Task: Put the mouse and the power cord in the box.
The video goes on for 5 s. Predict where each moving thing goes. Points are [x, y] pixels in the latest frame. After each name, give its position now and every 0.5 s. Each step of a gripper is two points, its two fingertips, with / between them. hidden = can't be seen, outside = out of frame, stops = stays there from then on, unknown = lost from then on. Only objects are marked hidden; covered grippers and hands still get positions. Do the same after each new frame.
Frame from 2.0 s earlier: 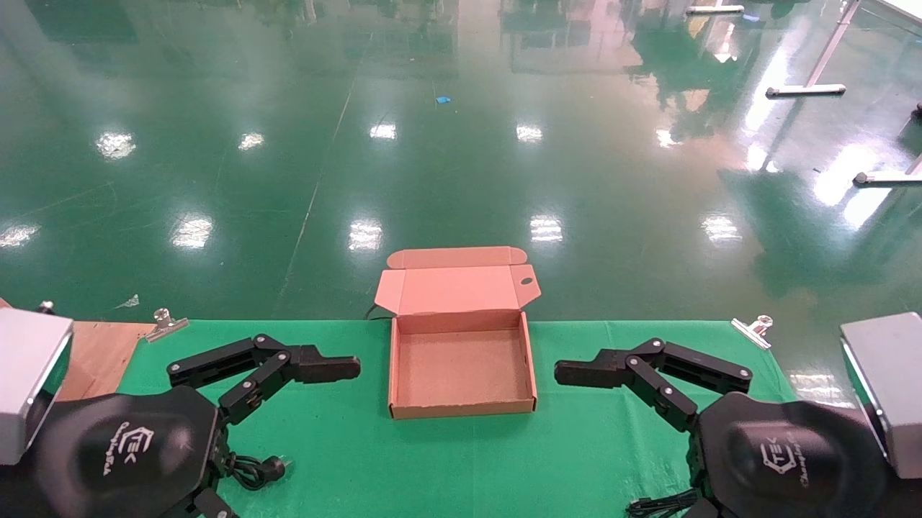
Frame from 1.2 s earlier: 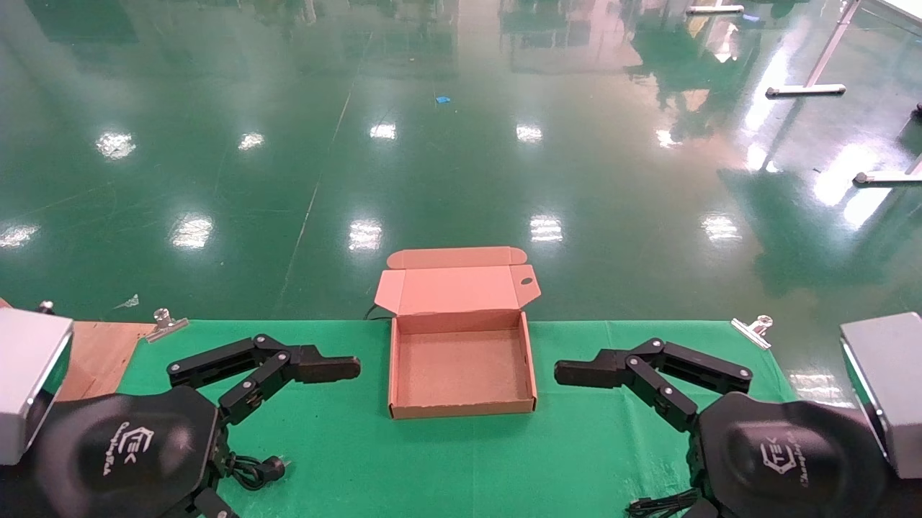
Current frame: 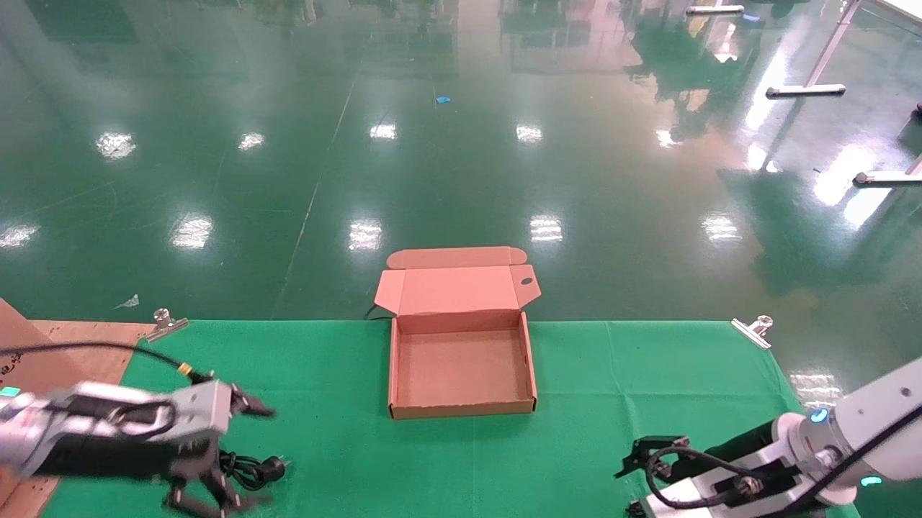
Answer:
black bundled power cord: [238, 465] [238, 465] [238, 465] [238, 465] [239, 468] [240, 474] [270, 457] [306, 434] [359, 373] [408, 272] [423, 298]
black wired mouse: [749, 502] [749, 502] [749, 502] [749, 502] [749, 502] [749, 502] [695, 458] [627, 404] [556, 325] [535, 293] [539, 318]
robot's left gripper: [273, 482]/[277, 416] [213, 471]/[230, 412] [203, 485]/[223, 427] [206, 497]/[225, 439] [208, 499]/[225, 445] [213, 494]/[224, 459] [214, 480]/[218, 465] [242, 456]/[246, 443] [323, 373]/[329, 359] [370, 290]/[376, 276] [402, 300]/[406, 289]
robot's right gripper: outside/[625, 496] outside/[661, 484] outside/[655, 475] outside/[653, 475] outside/[657, 480] outside/[661, 492] [672, 512]/[664, 499] [647, 446]/[644, 439] [586, 321]/[583, 315] [530, 272]/[527, 265] [532, 303]/[529, 297]

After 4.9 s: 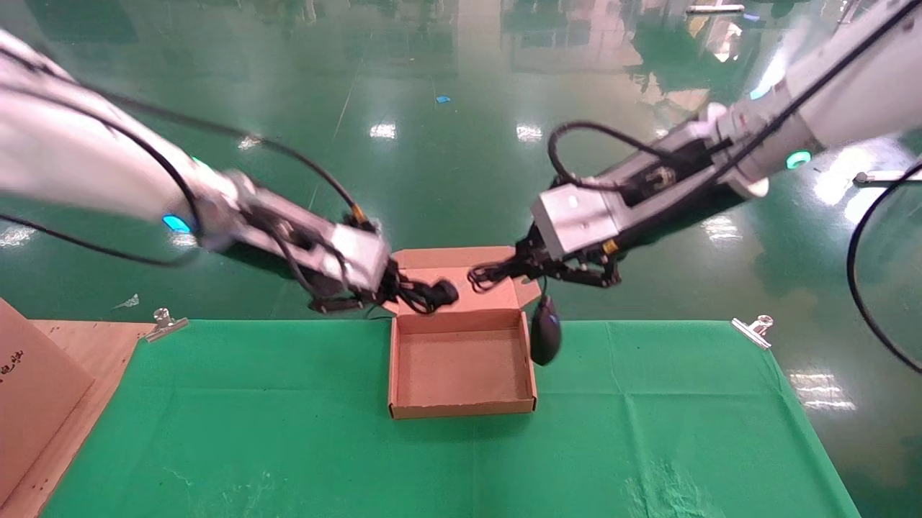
black bundled power cord: [416, 294] [451, 315] [485, 336] [503, 350] [512, 360] [520, 369] stops
black wired mouse: [536, 312] [553, 340] [570, 369] [551, 377] [508, 372] [465, 367] [459, 368] [458, 372] stops
robot's left gripper: [390, 300]/[395, 288] [447, 301]/[449, 290] [473, 338]/[475, 328] [477, 343]/[479, 326] [463, 331]/[465, 294] [384, 366]/[390, 302] [313, 407]/[319, 336] [309, 411]/[315, 340] [316, 410]/[321, 339] [343, 420]/[341, 340] [360, 437]/[354, 345]
robot's right gripper: [528, 293]/[526, 287] [558, 343]/[555, 336] [583, 352]/[580, 346] [575, 357]/[573, 351] [533, 340]/[530, 334] [470, 330]/[468, 325] [450, 339]/[449, 334] [458, 354]/[455, 346] [457, 367]/[451, 343] [447, 408]/[450, 358] [454, 427]/[469, 358]

